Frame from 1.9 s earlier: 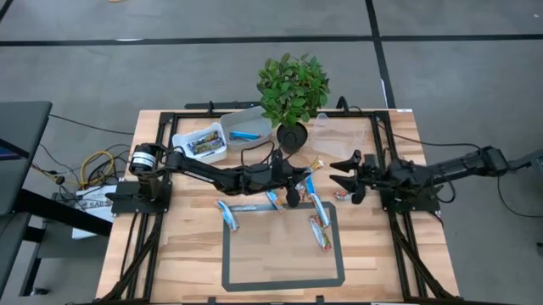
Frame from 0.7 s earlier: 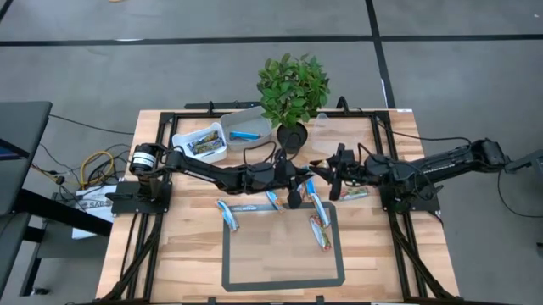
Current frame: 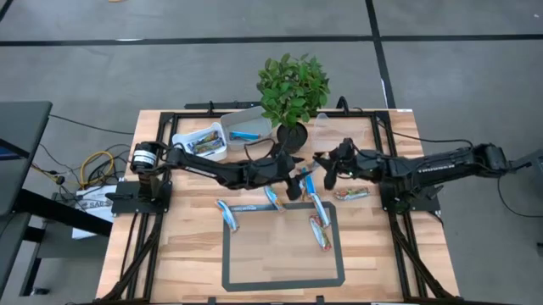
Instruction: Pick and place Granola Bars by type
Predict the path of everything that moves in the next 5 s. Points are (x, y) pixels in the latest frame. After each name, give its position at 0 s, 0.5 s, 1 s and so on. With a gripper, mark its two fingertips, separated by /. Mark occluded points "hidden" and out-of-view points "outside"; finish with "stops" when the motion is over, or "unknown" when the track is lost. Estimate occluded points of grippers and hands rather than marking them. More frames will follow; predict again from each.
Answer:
blue and orange granola bar: (311, 168) (333, 138) hidden hidden hidden hidden hidden hidden (341, 141) stops
robot's left gripper: (305, 161)/(310, 171) (297, 162)/(301, 174) (273, 148)/(277, 159) (256, 139)/(261, 149) (247, 129)/(254, 138) (251, 131)/(256, 141) (260, 156)/(260, 167) (258, 183)/(254, 194) (271, 189)/(265, 197) (277, 194)/(271, 201) (274, 198)/(273, 199)
robot's right gripper: (313, 156)/(314, 153) (333, 127)/(335, 126) (343, 126)/(346, 124) (338, 130)/(347, 126) (329, 138)/(338, 133) (319, 143)/(326, 137) (314, 157)/(318, 147) (312, 175)/(315, 164) (312, 181)/(315, 170) stops

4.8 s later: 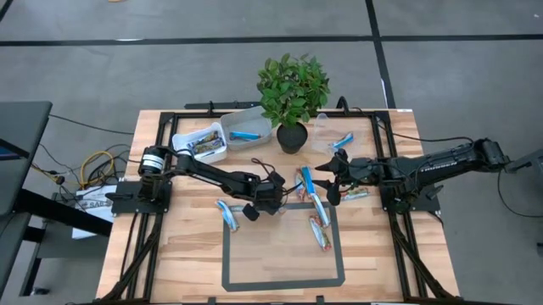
blue and orange granola bar: (274, 198) (283, 181) (296, 172) (303, 170) (306, 167) (307, 165) (309, 162) (320, 146) (334, 134) (336, 132) (330, 136)
robot's left gripper: (274, 198)/(272, 201) (280, 187)/(280, 187) (296, 171)/(296, 172) (303, 171)/(304, 172) (306, 169)/(306, 171) (306, 167)/(306, 169) (302, 156)/(305, 168) (301, 159)/(303, 172) (300, 163)/(302, 176) stops
robot's right gripper: (312, 181)/(315, 170) (311, 180)/(315, 170) (308, 177)/(311, 165) (306, 173)/(308, 160) (306, 169)/(307, 161) (306, 166)/(307, 163) (307, 167)/(308, 164) (322, 139)/(325, 137) (339, 127)/(341, 126) (338, 129)/(344, 126) (326, 143)/(333, 137)

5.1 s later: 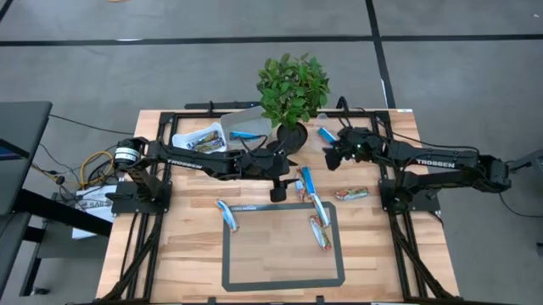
robot's left gripper: (297, 166)/(299, 179) (298, 170)/(298, 182) (297, 170)/(298, 183) (296, 171)/(297, 184) (296, 171)/(296, 184) (295, 172)/(296, 184) (295, 172)/(296, 184) (295, 172)/(296, 184) (295, 171)/(296, 184) (295, 171)/(296, 184) (286, 167)/(287, 179)
robot's right gripper: (323, 150)/(329, 144) (326, 191)/(329, 184) (342, 203)/(344, 195) (344, 201)/(346, 192) (338, 193)/(339, 190) (339, 195)/(339, 194) (334, 195)/(335, 193) (333, 194)/(335, 182) (337, 192)/(339, 180) (337, 190)/(338, 185) (332, 187)/(332, 186)

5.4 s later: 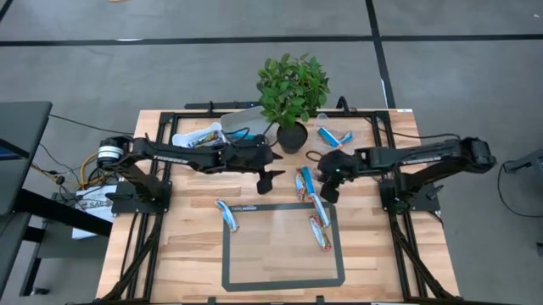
blue and pink granola bar: hidden hidden (295, 162) (287, 160) (283, 161) (280, 162) (264, 144) (247, 123) stops
robot's left gripper: (283, 159)/(285, 171) (286, 161)/(288, 172) (288, 158)/(290, 170) (290, 157)/(291, 169) (290, 161)/(290, 166) (287, 162)/(288, 164) (261, 137)/(263, 139) (239, 119)/(241, 121) (236, 117)/(239, 120) (233, 114)/(241, 122) (228, 119)/(237, 128)
robot's right gripper: (319, 180)/(319, 179) (301, 164)/(301, 163) (293, 160)/(294, 159) (283, 165)/(284, 164) (283, 165)/(283, 164) (285, 172)/(288, 160) (292, 173)/(297, 159) stops

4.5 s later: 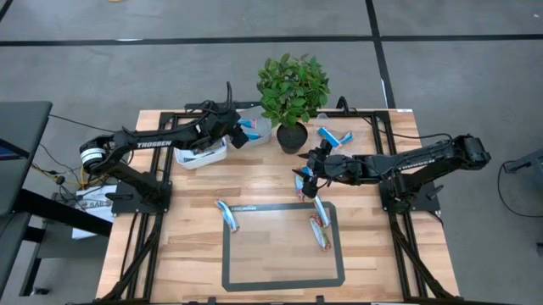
blue and white granola bar: (227, 215) (227, 215) (227, 215) (227, 215) (227, 215) (227, 215) (228, 216) (233, 213) (255, 197) (278, 181) (284, 177)
robot's left gripper: (233, 114)/(241, 122) (228, 119)/(237, 128) (244, 137)/(248, 149) (231, 182)/(227, 195) (225, 199)/(219, 211) (228, 205)/(220, 216) (225, 211)/(222, 216) (225, 213)/(224, 214) (248, 205)/(248, 205) (279, 179)/(279, 179) (284, 175)/(284, 175)
robot's right gripper: (293, 170)/(298, 157) (293, 170)/(298, 157) (293, 170)/(298, 157) (292, 176)/(296, 163) (293, 182)/(296, 168) (293, 182)/(296, 169) (293, 182)/(296, 169) (293, 187)/(295, 173) (302, 194)/(305, 181) (301, 193)/(304, 179) (290, 183)/(294, 170)

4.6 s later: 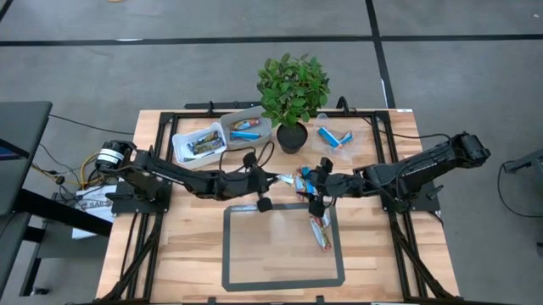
robot's left gripper: (280, 177)/(280, 177) (285, 175)/(285, 175) (286, 174)/(286, 174) (287, 176)/(287, 176) (285, 168)/(288, 179) (285, 169)/(288, 184) stops
robot's right gripper: (297, 192)/(301, 178) (289, 182)/(293, 168) (287, 180)/(290, 168) (288, 176)/(288, 173) (291, 178)/(292, 176) (313, 162)/(314, 160) (326, 137)/(328, 136) (330, 128)/(332, 127) (337, 123)/(339, 122) (342, 129)/(344, 128) (340, 131)/(348, 127)

